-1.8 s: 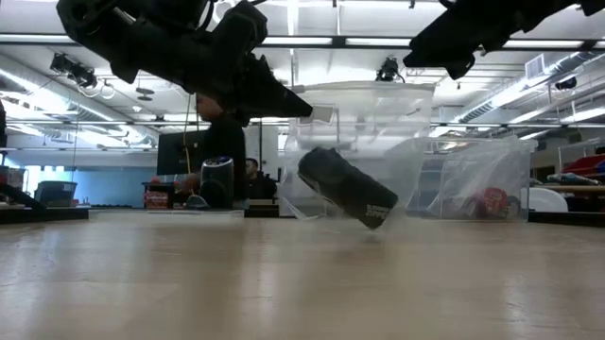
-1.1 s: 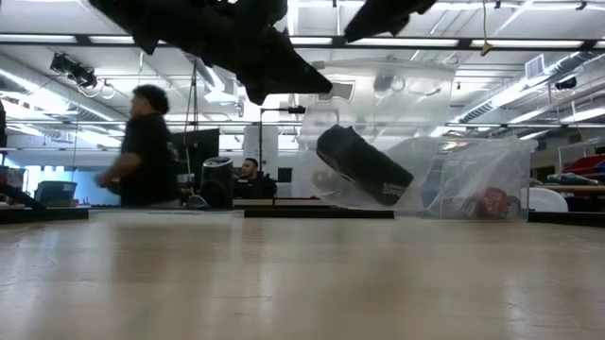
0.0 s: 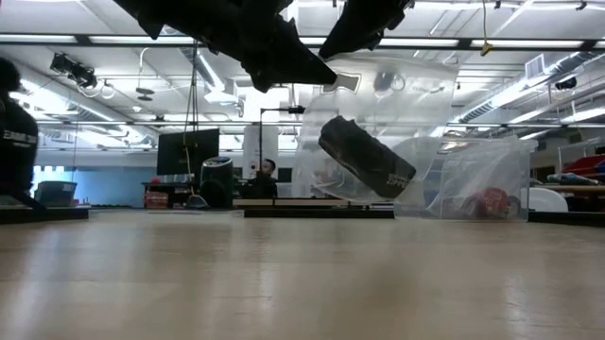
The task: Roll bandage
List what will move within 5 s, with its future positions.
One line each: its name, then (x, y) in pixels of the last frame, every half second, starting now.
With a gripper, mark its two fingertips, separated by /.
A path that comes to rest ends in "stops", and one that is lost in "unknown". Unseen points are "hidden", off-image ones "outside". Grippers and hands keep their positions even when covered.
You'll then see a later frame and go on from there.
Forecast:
clear zip bag: (374, 130) (358, 136) (351, 138) (358, 133) (364, 128) (364, 127) (354, 130) (361, 127) (369, 123) (368, 120) (362, 122)
black rolled bandage: (366, 158) (348, 163) (340, 164) (347, 159) (355, 154) (353, 151) (341, 152) (349, 152) (358, 149) (357, 147) (352, 148)
robot's left gripper: (333, 79)/(333, 79) (333, 81)/(333, 80) (332, 82)/(332, 82) (333, 80)/(333, 80) (336, 73)/(336, 73) (337, 69)/(337, 69) (337, 69)/(337, 69) (336, 72)/(336, 71) (338, 67)/(338, 66) stops
robot's right gripper: (323, 57)/(323, 61) (334, 67)/(334, 68) (364, 79)/(364, 79) (348, 50)/(346, 55) (344, 51)/(342, 57) (342, 53)/(341, 55) (360, 67)/(360, 68) (353, 52)/(351, 56) (345, 51)/(343, 55) (347, 56)/(347, 57) (358, 63)/(357, 64)

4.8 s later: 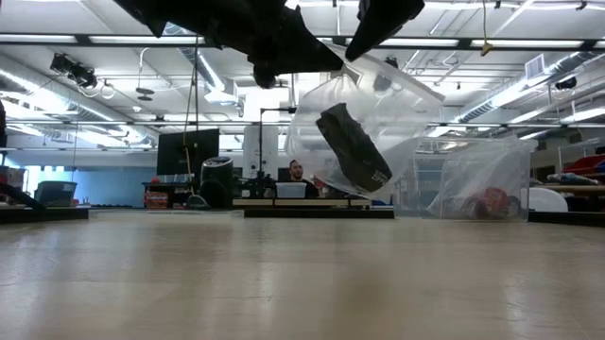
clear zip bag: (363, 121) (361, 122) (361, 123) (363, 121) (365, 120) (363, 121) (367, 115) (374, 104) (391, 102) (408, 118) (424, 134)
black rolled bandage: (353, 147) (351, 148) (349, 149) (352, 147) (354, 146) (352, 150) (356, 144) (366, 132) (384, 127) (400, 135) (416, 143)
robot's left gripper: (339, 65)/(339, 65) (339, 66)/(339, 65) (340, 63)/(340, 63) (340, 59)/(340, 59) (339, 58)/(340, 57) (339, 59)/(339, 59) (342, 53)/(342, 53) (344, 47)/(344, 47) (316, 78)/(324, 76) (306, 69)/(320, 70) (306, 70)/(320, 69)
robot's right gripper: (353, 60)/(353, 61) (364, 67)/(363, 67) (380, 70)/(379, 71) (411, 80)/(410, 81) (459, 89)/(458, 89) (470, 86)/(464, 89) (417, 44)/(408, 54) (392, 62)/(391, 63) (400, 62)/(400, 62) (422, 52)/(422, 52) (436, 90)/(436, 90)

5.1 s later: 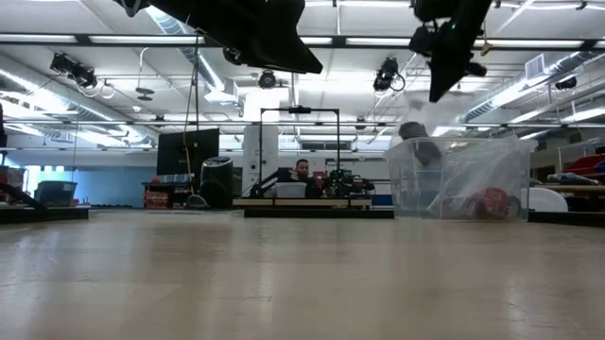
clear zip bag: (427, 137) (439, 158) (444, 176) (441, 183) (441, 184) (438, 184) (419, 182) (402, 180) stops
black rolled bandage: (420, 144) (433, 169) (437, 193) (431, 203) (430, 203) (427, 203) (408, 204) (390, 204) stops
clear plastic bin: (460, 178) (463, 178) (465, 178) (465, 178) (465, 178) (463, 178) (448, 175) (433, 173) stops
bagged red item: (488, 200) (493, 200) (495, 200) (495, 200) (495, 200) (494, 200) (478, 199) (464, 198) stops
robot's left gripper: (306, 70)/(320, 69) (306, 70)/(320, 69) (304, 76)/(318, 75) (293, 93)/(301, 94) (287, 126)/(287, 126) (259, 111)/(259, 111) (210, 105)/(210, 105) (173, 158)/(173, 158) (179, 197)/(177, 200) (190, 207)/(188, 214) (190, 224)/(189, 227)
robot's right gripper: (433, 100)/(433, 100) (452, 126)/(452, 126) (441, 143)/(442, 143) (434, 132)/(440, 132) (444, 109)/(444, 109) (430, 137)/(430, 137) (395, 147)/(395, 147) (372, 108)/(373, 111) (350, 34)/(350, 43) (353, 24)/(351, 34) (353, 24)/(351, 34)

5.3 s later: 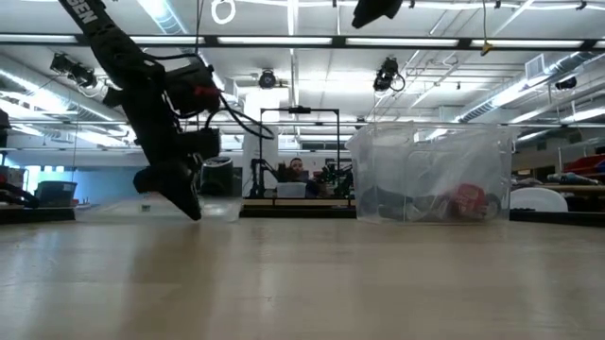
clear lid with black handle: (159, 210) (185, 147) (211, 84) (232, 31) (231, 24) (232, 20) (245, 17) (293, 13) (340, 8) (391, 15) (416, 58)
robot's left gripper: (196, 220)/(196, 220) (234, 116)/(234, 116) outside outside outside outside outside outside outside outside outside
robot's right gripper: (358, 16)/(356, 26) outside outside (284, 6)/(291, 16) outside/(272, 15) (259, 5)/(264, 13) (262, 8)/(263, 10) (272, 24)/(274, 24) outside outside (421, 38)/(421, 38)

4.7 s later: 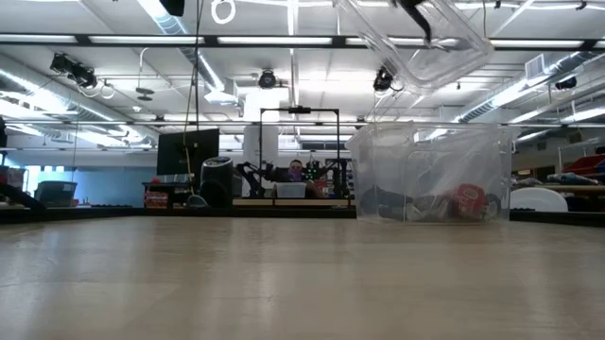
clear plastic bin: (432, 173) (431, 174) (422, 175) (416, 177) stops
clear lid with black handle: (410, 23) (420, 82) (432, 117) (432, 108) (413, 105) (389, 118) (377, 116) (365, 113) (358, 113) (360, 121) (372, 114)
bagged red item: (464, 198) (463, 198) (451, 199) (443, 199) stops
robot's left gripper: outside outside (237, 17)/(236, 14) (235, 40)/(235, 40) (220, 47)/(219, 46) (262, 22)/(258, 20) (329, 52)/(325, 53) (343, 53)/(341, 56) (338, 61)/(336, 64) (335, 69)/(334, 69) (339, 75)/(340, 75)
robot's right gripper: (406, 6)/(406, 6) (420, 60)/(420, 60) (432, 110)/(432, 110) (418, 66)/(418, 66) (438, 85)/(438, 85) (393, 79)/(393, 79) (375, 75)/(375, 75) (372, 66)/(372, 66) (366, 57)/(366, 57) (360, 48)/(356, 56) (368, 46)/(363, 57)

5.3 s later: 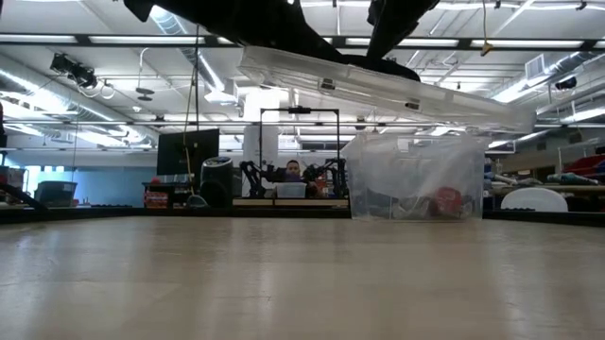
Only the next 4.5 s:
clear zip bag: (393, 183) (393, 183) (393, 183) (393, 183) (393, 183) (393, 183) (393, 183) (396, 183) (389, 183) (354, 182)
black rolled bandage: (382, 204) (382, 204) (382, 204) (382, 204) (382, 204) (382, 204) (382, 204) (383, 204) (377, 204) (341, 204)
clear plastic bin: (416, 177) (416, 177) (416, 177) (416, 177) (416, 177) (416, 177) (416, 177) (418, 177) (412, 176) (379, 175)
clear lid with black handle: (387, 90) (394, 87) (400, 84) (392, 67) (398, 83) (409, 112) (414, 135) (417, 140) (411, 139) (377, 134)
bagged red item: (443, 199) (443, 199) (443, 199) (443, 199) (443, 199) (443, 199) (443, 199) (444, 199) (437, 199) (402, 199)
robot's left gripper: (344, 66)/(345, 65) (348, 62)/(349, 62) (351, 52)/(354, 48) (308, 4)/outside (276, 55)/(278, 49) (272, 65)/(273, 60) (278, 69)/(278, 62) (276, 77)/(276, 71) (267, 66)/(267, 60) (248, 60)/(246, 53)
robot's right gripper: (374, 57)/(369, 65) (383, 65)/(379, 70) (385, 70)/(383, 71) (382, 58)/(380, 59) (388, 72)/(386, 71) (399, 97)/(398, 97) (410, 132)/(409, 132) (413, 134)/(412, 134) (407, 144)/(406, 144) (368, 136)/(367, 135)

